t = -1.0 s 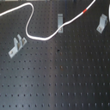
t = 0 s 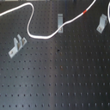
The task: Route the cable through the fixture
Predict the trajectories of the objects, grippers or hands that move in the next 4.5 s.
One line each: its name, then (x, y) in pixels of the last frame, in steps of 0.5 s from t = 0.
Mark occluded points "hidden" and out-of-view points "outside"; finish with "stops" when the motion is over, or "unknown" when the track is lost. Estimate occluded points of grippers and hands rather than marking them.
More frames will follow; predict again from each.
white cable with red marker: (55, 34) (56, 33) (56, 33) (56, 32) (58, 30) stops

